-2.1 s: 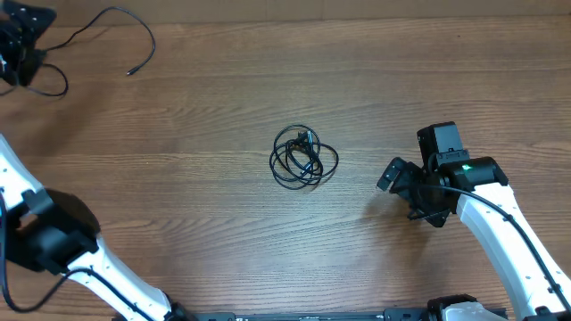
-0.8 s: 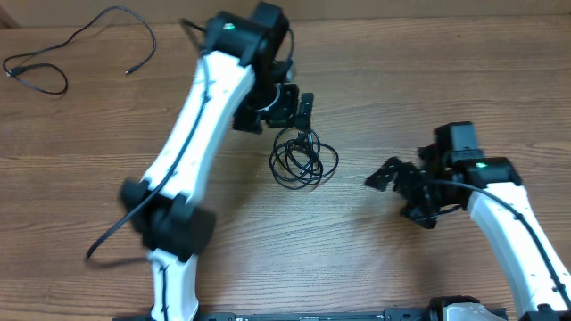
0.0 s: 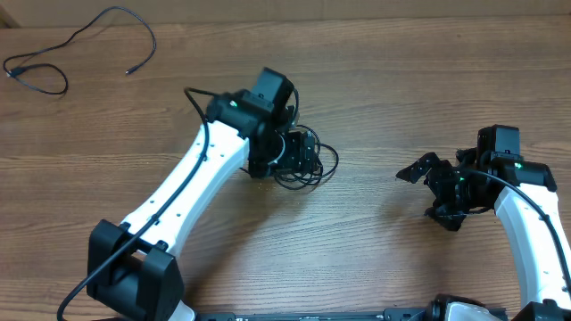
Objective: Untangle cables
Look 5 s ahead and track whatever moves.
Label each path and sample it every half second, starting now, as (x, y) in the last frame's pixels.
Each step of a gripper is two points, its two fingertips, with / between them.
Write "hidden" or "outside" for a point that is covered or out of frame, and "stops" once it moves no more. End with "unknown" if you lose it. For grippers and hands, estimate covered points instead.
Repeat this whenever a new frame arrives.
black cable with silver plugs: (302, 158) (302, 158) (305, 158) (325, 143) (326, 139) (348, 147) (357, 169) (359, 208) (369, 188) (383, 152) (383, 136)
thin black USB cable: (302, 157) (302, 157) (304, 158) (320, 145) (320, 145) (342, 155) (345, 178) (348, 208) (353, 203) (359, 187) (366, 182)
robot's left gripper: (281, 172)/(316, 168) (284, 169)/(308, 162) (297, 161)/(298, 161) (318, 138)/(318, 138) (318, 128)/(318, 128) (336, 137)/(336, 137) (342, 149)/(342, 149) (271, 153)/(272, 152) (265, 148)/(285, 139) (268, 149)/(293, 138) (268, 150)/(296, 138)
robot's right gripper: (401, 181)/(429, 214) (401, 180)/(429, 213) (401, 182)/(429, 215) (397, 183)/(426, 211) (388, 179)/(414, 205) (374, 162)/(388, 179) (394, 181)/(396, 183) (413, 196)/(413, 196) (384, 177)/(384, 177) (381, 115)/(381, 115) (411, 75)/(411, 75)

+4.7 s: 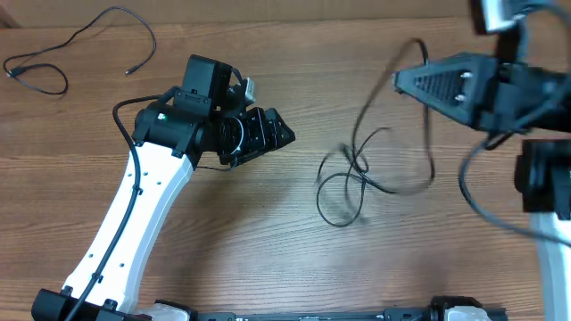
black cable with silver plugs: (388, 138) (380, 135) (344, 147) (321, 154) (311, 153) (309, 151) (302, 155) (292, 146) (278, 134) (249, 119) (179, 108)
thin black USB cable: (361, 181) (370, 183) stops
robot's left gripper: (266, 149)/(293, 137) (270, 150)/(296, 137) (271, 124)/(280, 101) (284, 106)/(286, 76) (285, 95)/(285, 69) (279, 85)/(277, 61) (280, 84)/(280, 70) (280, 79)/(280, 78) (268, 73)/(268, 73) (229, 56)/(229, 56) (153, 42)/(153, 42)
robot's right gripper: (394, 76)/(393, 76) (388, 59)/(388, 59) (324, 84)/(324, 84) (285, 99)/(285, 99) (271, 109)/(271, 109) (271, 104)/(271, 104) (258, 112)/(258, 112) (255, 117)/(264, 115) (298, 139)/(336, 148) (345, 144)/(389, 157) (345, 142)/(389, 154)

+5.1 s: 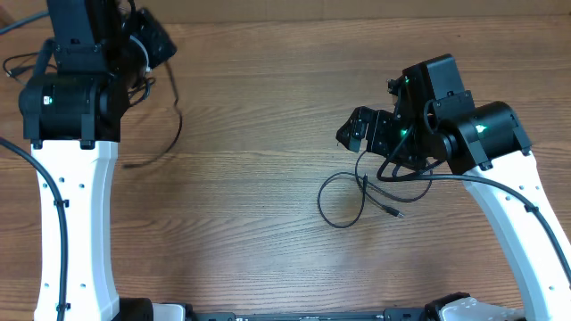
black cable with silver plugs: (164, 107) (223, 103) (165, 124) (106, 145) (71, 158) (69, 158) (71, 156) (66, 145) stops
robot's left gripper: (161, 26)/(161, 26) (172, 49)/(172, 49) (39, 98)/(39, 98) outside outside outside outside/(11, 118) outside/(5, 59) (41, 125)/(60, 99) (99, 175)/(122, 151) (85, 206)/(104, 164)

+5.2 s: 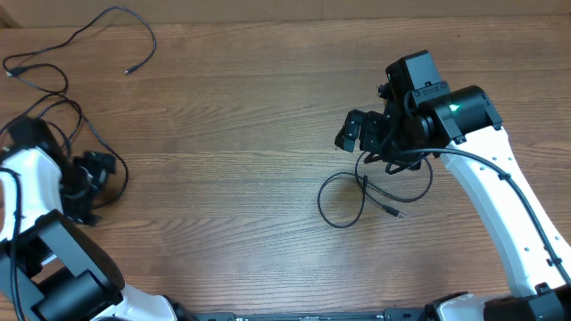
thin black USB cable: (373, 184) (373, 184) (373, 184) (373, 184) (373, 184) (373, 184) (373, 184) (373, 184) (373, 184) (372, 184) (374, 157)
robot's left gripper: (103, 218)/(116, 176) (99, 224)/(104, 187) (94, 199)/(94, 198) (79, 165)/(79, 164) (89, 188)/(106, 150) (171, 135)/(202, 111) (300, 154)/(332, 161) (321, 171)/(341, 183) (326, 177)/(331, 181) (325, 183)/(325, 183) (357, 129)/(357, 129)
robot's right gripper: (344, 147)/(388, 158) (344, 147)/(388, 158) (343, 147)/(388, 158) (343, 147)/(388, 158) (344, 146)/(389, 157) (399, 128)/(442, 152) (416, 137)/(459, 164) (416, 137)/(459, 164) (416, 139)/(459, 166) (416, 139)/(459, 166) (413, 130)/(455, 157)

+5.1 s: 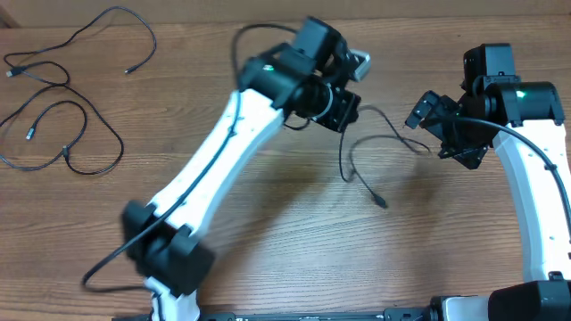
thin black USB cable: (375, 150) (356, 134) (343, 120) (340, 111) (325, 101) (311, 114) (298, 134) (284, 151) (271, 157) (266, 152) (266, 152)
robot's left gripper: (357, 118)/(357, 118) (341, 92)/(341, 92) (317, 60)/(317, 60) (318, 49)/(318, 49) (278, 42)/(278, 42) (232, 60)/(235, 58) (206, 87)/(234, 79) (246, 96)/(263, 74) (256, 109)/(273, 75) (260, 105)/(268, 86) (263, 96)/(263, 95)
robot's right gripper: (412, 128)/(454, 155) (379, 116)/(415, 133) (372, 126)/(407, 119) (342, 109)/(375, 86) (356, 104)/(365, 99) (348, 105)/(348, 105) (322, 103)/(322, 103) (285, 122)/(285, 122) (253, 128)/(253, 128) (250, 121)/(250, 121) (250, 121)/(250, 121)

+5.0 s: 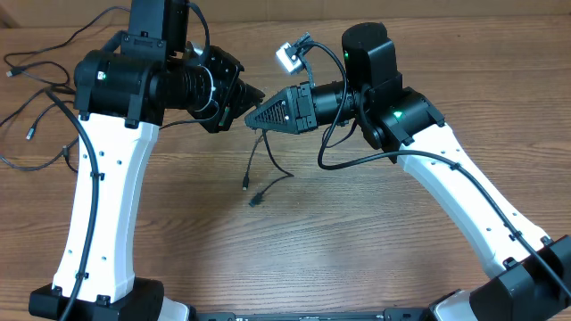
thin black USB cable: (266, 152) (250, 158) (177, 180) (111, 199) (86, 212) (71, 218) (71, 220) (68, 216) (64, 210) (60, 204) (58, 201)
robot's left gripper: (263, 96)/(263, 95) (235, 98)/(235, 98) (128, 145)/(128, 145) (48, 172)/(48, 171) (5, 212)/(5, 212) outside outside outside outside outside outside
robot's right gripper: (250, 121)/(250, 121) (272, 115)/(296, 126) (327, 120)/(364, 138) (336, 120)/(375, 136) stops

